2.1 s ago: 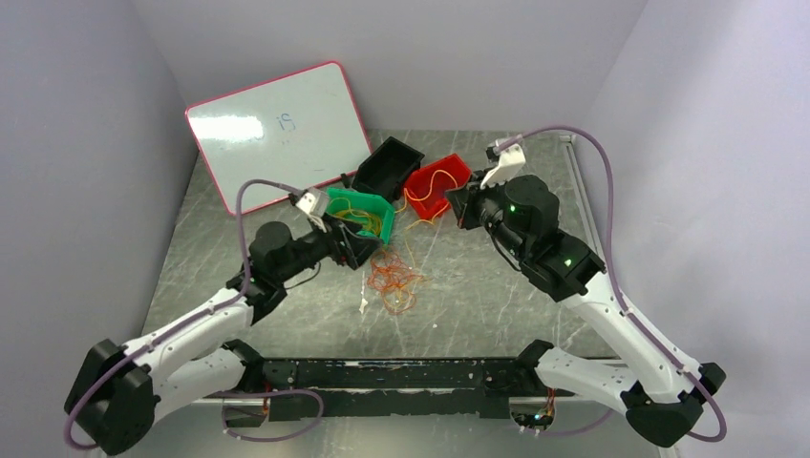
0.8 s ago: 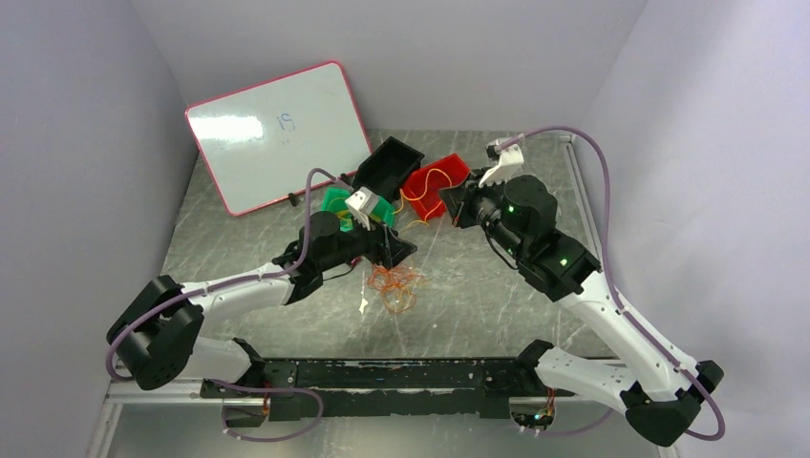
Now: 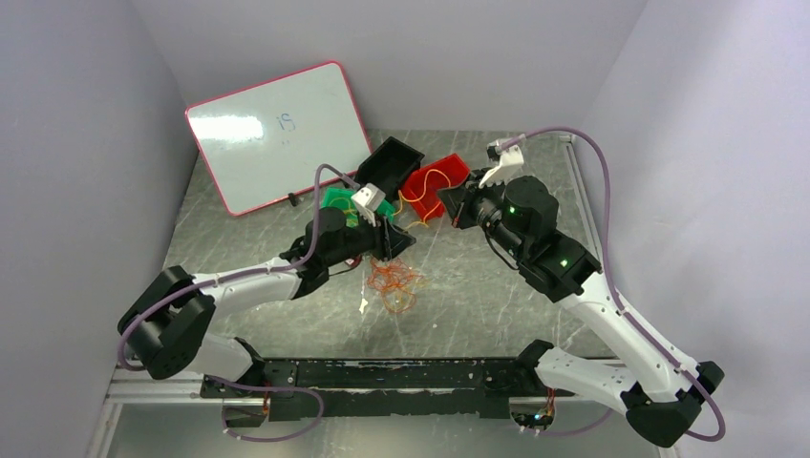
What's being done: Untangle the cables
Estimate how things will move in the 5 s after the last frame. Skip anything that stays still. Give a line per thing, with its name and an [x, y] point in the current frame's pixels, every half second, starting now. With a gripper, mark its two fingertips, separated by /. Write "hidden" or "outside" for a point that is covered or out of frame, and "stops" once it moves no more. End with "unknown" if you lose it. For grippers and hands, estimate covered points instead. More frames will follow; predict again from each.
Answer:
yellow cable: [421, 207] [423, 211] [419, 212] [407, 205] [400, 208] [398, 201] [394, 196] [389, 189] [385, 187] [385, 185] [389, 179]
robot's left gripper: [409, 234]/[416, 240] [415, 225]/[416, 225] [404, 187]/[405, 187] [399, 159]/[400, 160] [398, 159]/[399, 160] [395, 152]/[396, 153] [388, 143]/[389, 143] [381, 137]/[382, 138] [377, 135]/[378, 135] [374, 133]/[375, 134] [359, 134]/[361, 135]
robot's right gripper: [440, 190]/[440, 190] [447, 198]/[447, 198] [442, 220]/[443, 220] [401, 248]/[405, 244] [408, 246]/[417, 236] [417, 242]/[435, 220] [405, 238]/[424, 209] [386, 231]/[404, 201] [383, 210]/[397, 191] [386, 201]/[388, 199] [397, 195]/[397, 195]

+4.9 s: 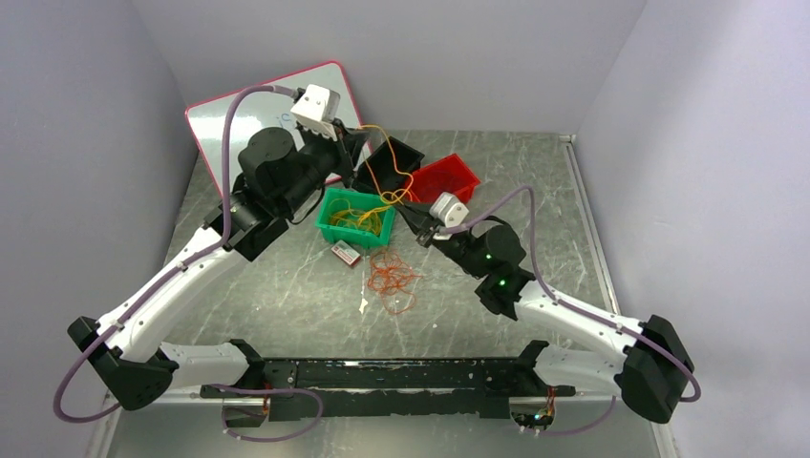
yellow cable: [386, 182] [397, 173] [406, 171] [391, 182] [368, 188] [355, 199] [350, 211] [350, 216] stops
robot's left gripper: [366, 131]/[367, 132] [361, 158]/[374, 163] [350, 161]/[370, 169] [293, 193]/[321, 193] [278, 216]/[309, 214] [276, 221]/[306, 219] stops
robot's right gripper: [392, 198]/[392, 198] [405, 174]/[405, 174] [414, 172]/[414, 172] [398, 182]/[398, 182] [378, 184]/[378, 184] [361, 192]/[361, 192] [360, 206]/[360, 206] [361, 216]/[361, 216] [358, 220]/[358, 220] [358, 218]/[362, 209] [357, 210]/[366, 193]

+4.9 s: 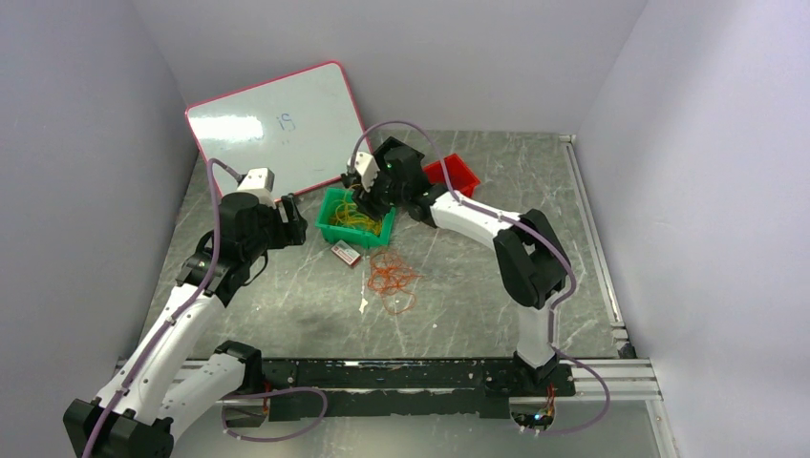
robot's left gripper: [276, 223]/[305, 221] [277, 223]/[306, 222] [277, 223]/[306, 222] [278, 224]/[307, 222] [285, 223]/[313, 223] [292, 222]/[320, 223] stops
robot's right gripper: [357, 209]/[365, 193] [357, 213]/[365, 196] [353, 221]/[362, 199] [359, 213]/[364, 199] [354, 211]/[356, 207] [355, 201]/[361, 190] [374, 236]/[378, 217] [374, 230]/[377, 216] [366, 210]/[366, 210] stops

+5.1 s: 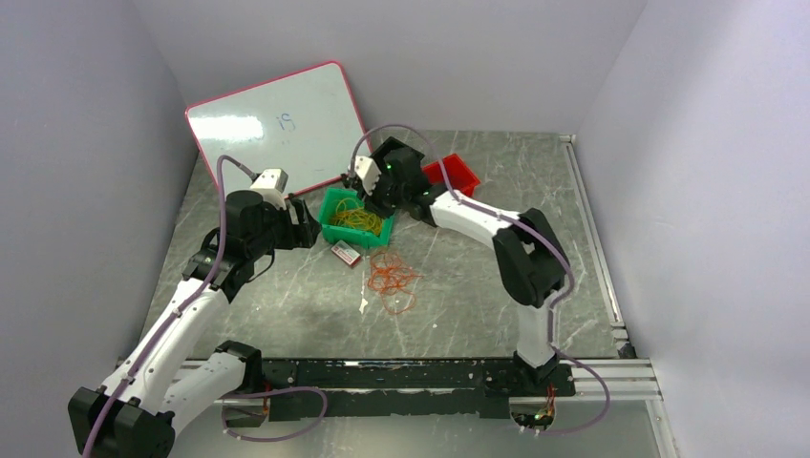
orange cable: [391, 273] [391, 273] [391, 273] [391, 273] [391, 273] [391, 273] [391, 272] [391, 264] [403, 244] [416, 221] [419, 214]
orange cable: [395, 286] [395, 286] [395, 286] [395, 286] [395, 286] [395, 286] [395, 286] [395, 282] [398, 268] [411, 255] [409, 254]
robot's left gripper: [292, 224]/[320, 225] [294, 224]/[323, 226] [303, 226]/[330, 229] [304, 227]/[331, 230] [305, 228]/[331, 230] [304, 227]/[331, 230] [304, 227]/[331, 230] [305, 224]/[332, 228] [335, 214]/[357, 225] [385, 222]/[402, 240] [401, 227]/[410, 239]
robot's right gripper: [365, 208]/[368, 201] [382, 220]/[390, 209] [403, 257]/[414, 246] [394, 262]/[400, 248] [385, 257]/[385, 244] [386, 262]/[384, 249] [387, 255]/[387, 253] [389, 235]/[389, 234] [415, 210]/[415, 210] [427, 195]/[427, 195] [426, 186]/[426, 186]

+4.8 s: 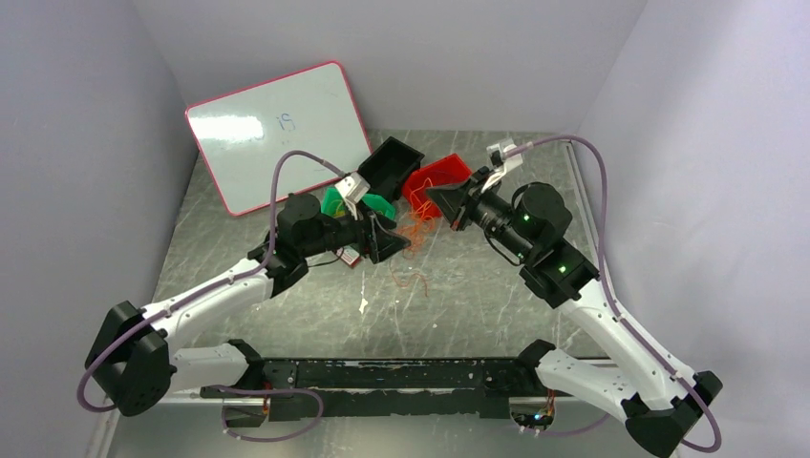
orange cable: [419, 215] [418, 211] [437, 202] [498, 172] [557, 148] [521, 147] [460, 167] [429, 191] [413, 201] [390, 168] [394, 159]
orange cable: [410, 253] [408, 256] [409, 273] [407, 281] stops
robot's left gripper: [397, 225]/[411, 242] [407, 237]/[407, 237] [397, 262]/[397, 262] [389, 267]/[389, 267] [379, 276]/[379, 277] [398, 272]/[406, 279] [376, 241]/[395, 257] [334, 220]/[361, 228] [316, 208]/[347, 219] [291, 219]/[323, 222] [290, 225]/[320, 226]
robot's right gripper: [428, 188]/[428, 188] [428, 183]/[428, 183] [477, 165]/[478, 165] [523, 152]/[523, 152] [599, 137]/[600, 137] [542, 136]/[542, 136] [474, 148]/[474, 148] [440, 166]/[440, 166] [413, 190]/[413, 190] [393, 151]/[393, 151] [400, 134]/[400, 134]

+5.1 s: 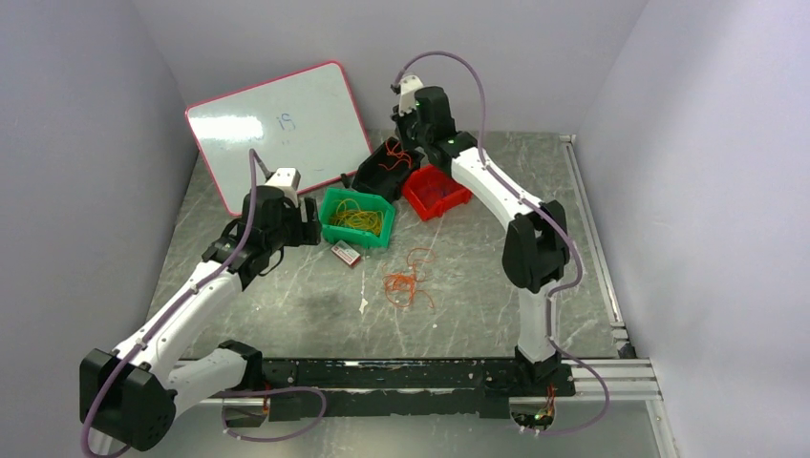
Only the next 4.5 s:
orange cable: [395, 157] [389, 171] [387, 178] stops
orange cable: [408, 282] [408, 282] [408, 282] [408, 282] [407, 282] [407, 283] [406, 284] [405, 284] [402, 282] [400, 234]
robot's left gripper: [290, 223]/[320, 225] [292, 223]/[321, 225] [295, 224]/[323, 227] [297, 222]/[324, 225] [324, 218]/[348, 223] [332, 224]/[356, 228] [330, 222]/[354, 226] [327, 222]/[352, 226] [327, 222]/[352, 227] [348, 201]/[368, 216]
robot's right gripper: [397, 132]/[397, 132] [386, 156]/[386, 156] [382, 168]/[387, 166] [389, 151]/[405, 143] [411, 182]/[429, 173] [399, 288]/[408, 272] [389, 278]/[397, 261] [383, 277]/[388, 267] [385, 249]/[385, 249] [392, 195]/[392, 195]

